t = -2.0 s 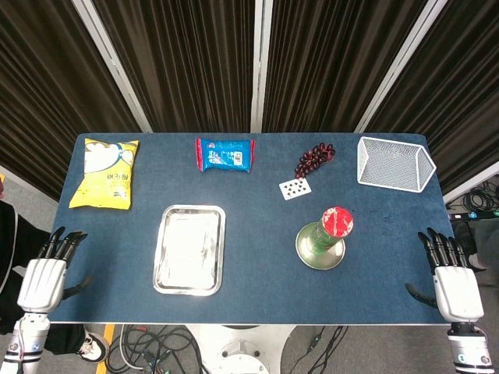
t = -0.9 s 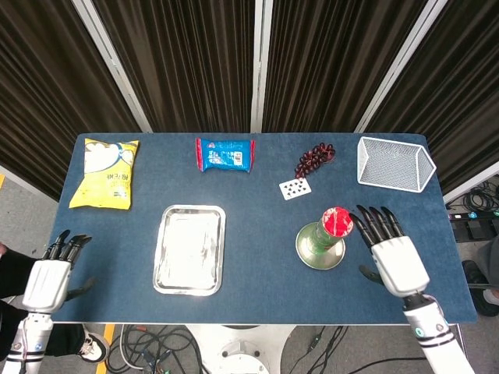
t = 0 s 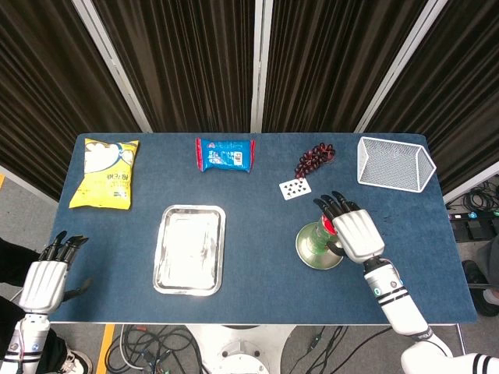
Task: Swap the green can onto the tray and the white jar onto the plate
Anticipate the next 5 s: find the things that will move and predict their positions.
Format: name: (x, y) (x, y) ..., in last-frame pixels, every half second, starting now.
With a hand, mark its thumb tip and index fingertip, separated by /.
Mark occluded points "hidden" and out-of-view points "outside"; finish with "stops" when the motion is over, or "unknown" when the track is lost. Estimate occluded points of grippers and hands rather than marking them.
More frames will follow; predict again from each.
green can with red lid: (328, 231) (324, 231) (287, 218) (250, 213) (243, 213) stops
small white jar: (194, 246) (194, 246) (194, 246) (194, 246) (194, 246) (194, 246) (194, 246) (194, 246) (194, 246) (193, 248) (212, 259)
left robot hand: (90, 280)/(89, 238) (90, 279)/(87, 237) (90, 279)/(87, 238) (90, 278)/(88, 237) (91, 280)/(88, 238) (101, 280)/(100, 237) (147, 270)/(150, 228) (182, 261)/(196, 224) (189, 260)/(200, 232) (188, 259)/(201, 238) (207, 270)/(223, 249)
right robot hand: (327, 243)/(314, 200) (329, 238)/(321, 211) (293, 226)/(281, 199) (252, 222)/(235, 195) (250, 222)/(229, 188) (270, 222)/(245, 171) (370, 245)/(378, 189) (415, 266)/(436, 212) (422, 264)/(446, 209) (425, 263)/(450, 209) (430, 262)/(458, 210)

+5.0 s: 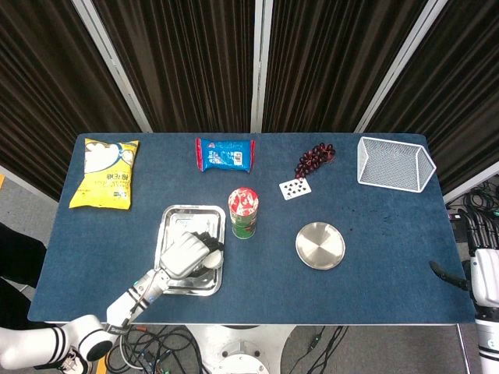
green can with red lid: (243, 213) (243, 213) (243, 213) (243, 213) (243, 213) (243, 213) (243, 213) (243, 213) (240, 210) (206, 213) (194, 215)
small white jar: (212, 259) (256, 273) (263, 275) stops
left robot hand: (207, 270)/(223, 249) (249, 282)/(268, 264) (251, 283)/(273, 264) (219, 262)/(239, 236) (181, 225)/(197, 190) (218, 226)/(247, 176) (238, 228)/(271, 182) (235, 221)/(260, 193) (233, 217)/(254, 189) (199, 220)/(216, 191) (186, 223)/(206, 187)
right robot hand: (430, 262)/(458, 210) (446, 261)/(479, 212) (451, 261)/(490, 213) (450, 261)/(488, 213) (447, 261)/(482, 211) (444, 259)/(476, 210) (444, 259)/(477, 210) (444, 260)/(477, 210) (447, 259)/(479, 210) (440, 259)/(472, 208) (437, 259)/(468, 206)

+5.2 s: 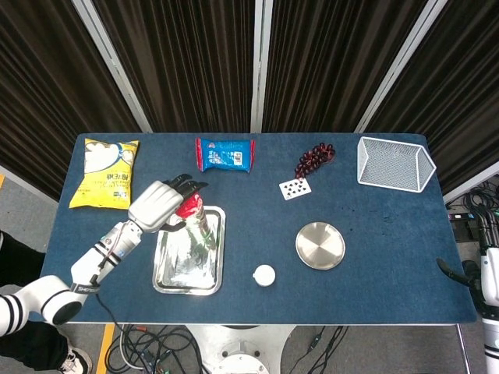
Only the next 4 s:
small white jar: (264, 275) (264, 275) (264, 275) (264, 275) (264, 275) (280, 265) (317, 244) (324, 244) (321, 244)
left robot hand: (185, 224)/(207, 185) (147, 221)/(158, 172) (92, 252)/(87, 203) (86, 260)/(80, 212) (84, 262)/(78, 215) (84, 263)/(78, 217) (84, 265)/(80, 219) (85, 267)/(80, 219) (84, 272)/(80, 227)
right robot hand: (437, 259)/(466, 206) (414, 263)/(434, 208) (329, 279)/(310, 230) (283, 292)/(253, 252) (268, 291)/(243, 261) (280, 275)/(267, 255) (314, 255)/(306, 232) (325, 258)/(313, 225) (346, 264)/(337, 219)

